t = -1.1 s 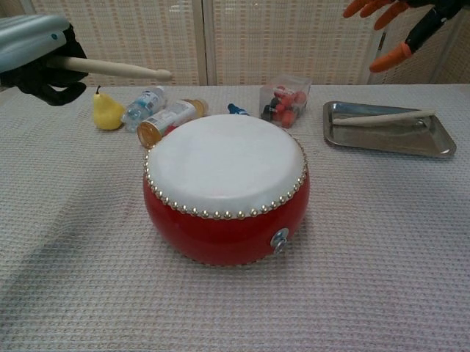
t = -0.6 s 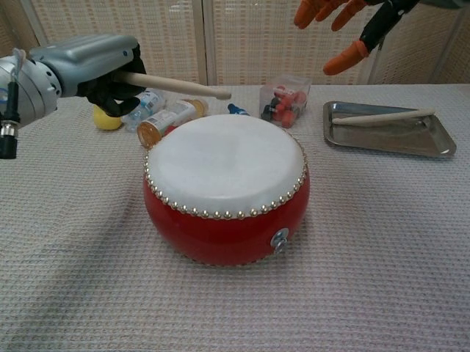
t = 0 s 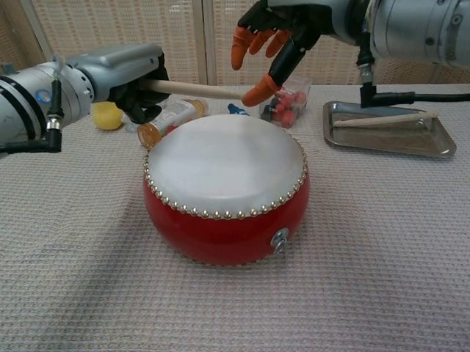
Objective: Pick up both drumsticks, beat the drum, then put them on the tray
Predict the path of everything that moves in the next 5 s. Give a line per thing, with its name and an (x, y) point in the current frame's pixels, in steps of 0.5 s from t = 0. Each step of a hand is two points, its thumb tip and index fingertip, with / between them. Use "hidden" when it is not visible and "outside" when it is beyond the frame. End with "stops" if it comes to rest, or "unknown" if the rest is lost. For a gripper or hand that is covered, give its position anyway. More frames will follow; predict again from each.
wooden drumstick: (192, 89) (206, 94) (212, 96) (214, 96) (213, 96) (211, 91) (211, 82) (211, 74) (213, 70) (212, 57) (229, 49)
left robot hand: (159, 109)/(162, 94) (170, 110)/(175, 96) (175, 111)/(181, 97) (176, 110)/(182, 97) (176, 110)/(183, 96) (164, 109)/(177, 102) (168, 102)/(189, 96) (169, 100)/(200, 76) (156, 108)/(200, 49) (145, 107)/(187, 46) (120, 102)/(157, 42)
right robot hand: (244, 102)/(236, 67) (227, 107)/(224, 77) (214, 107)/(216, 85) (209, 106)/(213, 88) (206, 106)/(212, 90) (205, 103)/(212, 86) (206, 94)/(214, 78) (207, 86)/(216, 72) (218, 82)/(224, 68) (244, 70)/(238, 67) (282, 61)/(270, 58)

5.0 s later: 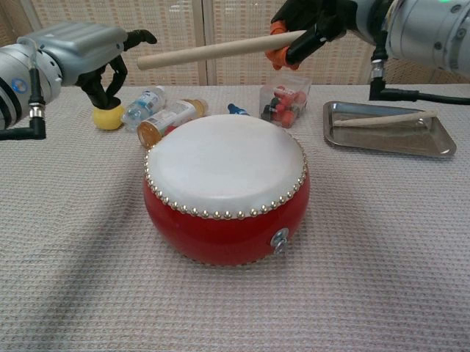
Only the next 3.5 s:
wooden drumstick: (231, 48) (316, 30) (390, 56) (414, 90) (404, 111) (400, 122) (400, 131) (400, 131)
left robot hand: (118, 101)/(155, 42) (85, 97)/(118, 36) (67, 97)/(100, 31) (53, 100)/(84, 34) (46, 103)/(75, 38) (41, 103)/(70, 38) (31, 101)/(58, 34) (18, 98)/(45, 29)
right robot hand: (284, 60)/(272, 57) (369, 43)/(354, 41) (431, 67)/(418, 66) (453, 99)/(441, 98) (439, 120)/(430, 116) (424, 125)/(424, 104) (432, 120)/(432, 74) (450, 105)/(442, 57)

